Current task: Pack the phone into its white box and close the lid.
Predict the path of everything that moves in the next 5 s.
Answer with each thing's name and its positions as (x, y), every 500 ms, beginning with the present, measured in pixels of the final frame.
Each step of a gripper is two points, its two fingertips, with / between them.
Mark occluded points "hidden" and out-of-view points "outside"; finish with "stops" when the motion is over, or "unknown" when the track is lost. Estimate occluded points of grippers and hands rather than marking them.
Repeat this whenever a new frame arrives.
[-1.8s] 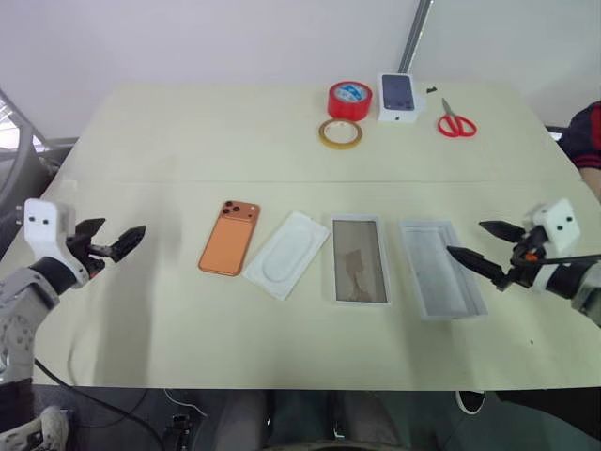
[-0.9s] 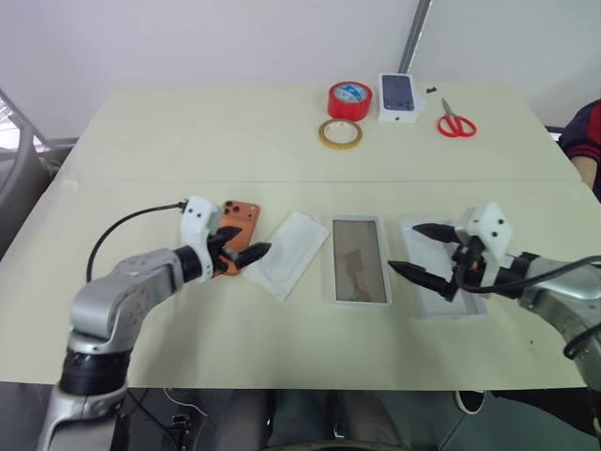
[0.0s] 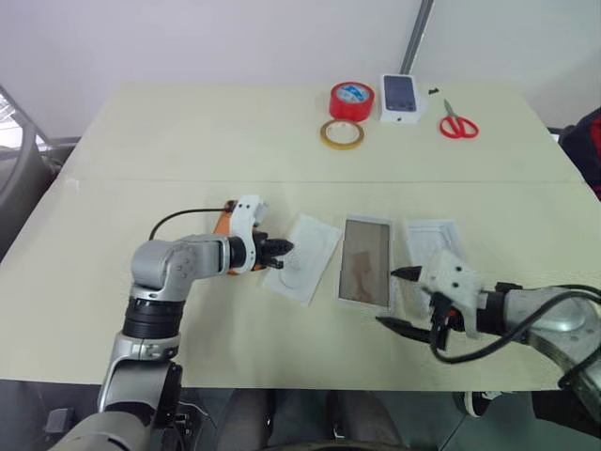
white insert tray: (303, 259) (289, 238) (274, 213) (283, 217) (298, 230) (311, 240) (311, 240) (313, 240) (320, 238) stops
white box base with brown interior: (366, 263) (366, 262) (339, 254) (331, 248) (328, 244) stops
left gripper: (280, 251)/(294, 245) (272, 230)/(280, 223) (257, 206)/(262, 201) (266, 211)/(274, 203) (280, 223)/(294, 212) (287, 229)/(309, 215) (239, 213)/(264, 216) (232, 234)/(254, 250) (242, 244)/(263, 263) (246, 243)/(266, 262) (249, 242)/(269, 260)
right gripper: (375, 318)/(390, 273) (363, 332)/(366, 289) (338, 304)/(349, 275) (341, 288)/(353, 259) (351, 275)/(361, 243) (357, 261)/(366, 227) (329, 235)/(327, 221) (321, 233)/(319, 224) (326, 234)/(325, 226) (322, 241)/(321, 237) (318, 247)/(317, 243)

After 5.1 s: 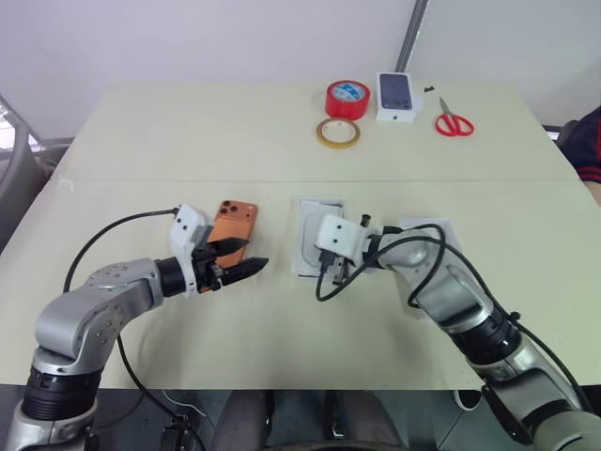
orange phone: (229, 238) (229, 238) (230, 238) (236, 240) (241, 241) (252, 242) (254, 240) (254, 241) (256, 236) (293, 216) (314, 222)
white insert tray: (319, 240) (323, 239) (325, 239) (325, 239) (325, 239) (325, 239) (325, 239) (325, 239) (325, 239) (332, 240) (333, 241)
left gripper: (250, 241)/(269, 259) (248, 242)/(268, 260) (245, 242)/(266, 258) (238, 242)/(260, 248) (230, 242)/(254, 237) (236, 242)/(262, 234) (241, 242)/(272, 232) (241, 244)/(259, 234) (244, 237)/(251, 231) (280, 216)/(284, 211) (299, 220)/(312, 211)
right gripper: (317, 248)/(316, 244) (325, 244)/(325, 240) (325, 242)/(325, 238) (301, 244)/(301, 241) (278, 247)/(278, 243) (278, 247)/(278, 243) (277, 249)/(277, 245) (277, 249)/(277, 245) (282, 242)/(282, 238) (327, 239)/(327, 236) (351, 237)/(352, 234)

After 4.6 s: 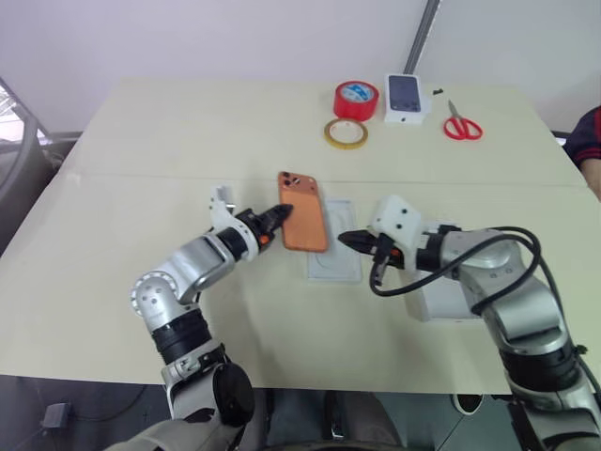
orange phone: (302, 211) (317, 224) (332, 237) (332, 240) (332, 240) (356, 250) (386, 263) (416, 275) (410, 276) (415, 277) (418, 277)
white insert tray: (333, 241) (333, 241) (333, 241) (333, 241) (333, 241) (357, 251) (387, 263) (417, 276) (411, 276) (415, 277) (419, 277)
white box base with brown interior: (333, 241) (333, 241) (333, 241) (333, 241) (333, 241) (357, 252) (387, 264) (417, 277) (411, 277) (415, 278) (419, 278)
white box lid with orange phone print: (446, 272) (446, 272) (446, 272) (446, 272) (446, 272) (458, 273) (472, 276) (486, 278) stops
left gripper: (288, 211)/(293, 207) (302, 222)/(317, 212) (316, 233)/(341, 217) (281, 221)/(310, 204) (277, 236)/(280, 233) (312, 250)/(315, 247) (347, 264)/(350, 262) (382, 279)/(385, 277) (377, 281)/(380, 279) (366, 273)/(369, 270) (353, 265)/(356, 263)
right gripper: (338, 239)/(338, 236) (354, 237)/(355, 234) (371, 235)/(372, 232) (373, 237)/(374, 235) (373, 238)/(374, 235) (385, 254)/(386, 251) (409, 268)/(410, 265) (433, 283)/(434, 279) (441, 275)/(442, 272) (451, 278)/(462, 271) (451, 278)/(474, 267)

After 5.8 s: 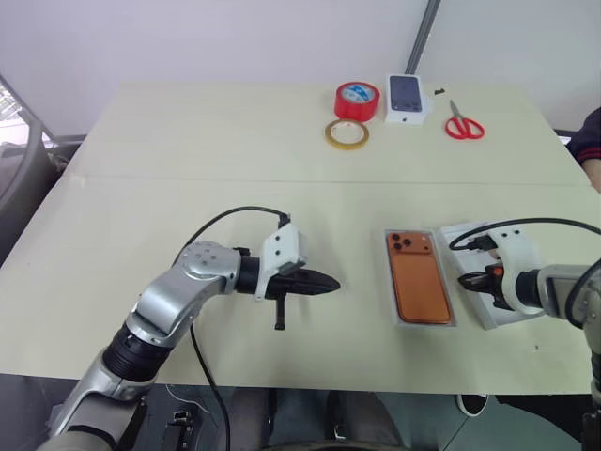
white box lid with orange phone print: (492, 273) (411, 209) (359, 241) (384, 255) (388, 264) (394, 264) (410, 268) (425, 272) stops
left gripper: (338, 288)/(341, 286) (312, 249)/(315, 247) (323, 242)/(326, 239) (377, 250)/(379, 247) (349, 235)/(352, 232) (356, 253)/(359, 251) (374, 264)/(377, 262) (390, 270)/(393, 268) (391, 271)/(394, 268) (392, 268)/(395, 265) (397, 256)/(400, 253)
right gripper: (457, 279)/(464, 281) (393, 213)/(398, 216) (345, 238)/(350, 241) (398, 234)/(407, 240) (424, 247)/(429, 246) (424, 253)/(426, 249) (434, 259)/(436, 255) (446, 265)/(448, 261) (447, 268)/(449, 264) (450, 268)/(452, 264) (448, 275)/(450, 272)

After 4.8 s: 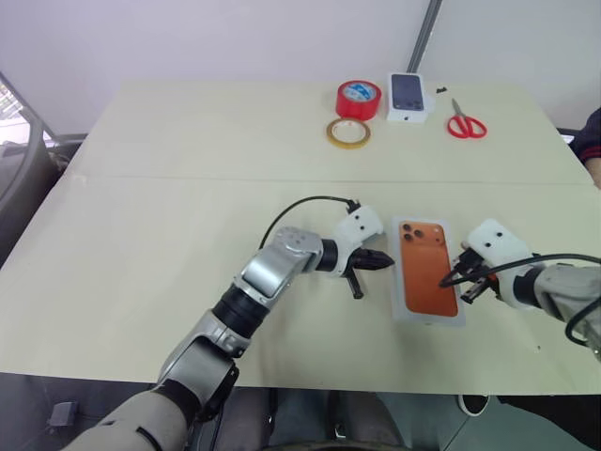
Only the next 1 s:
left gripper: (393, 264)/(395, 261) (404, 243)/(407, 241) (368, 224)/(371, 221)
right gripper: (453, 268)/(454, 264) (442, 287)/(443, 284) (439, 260)/(440, 257)

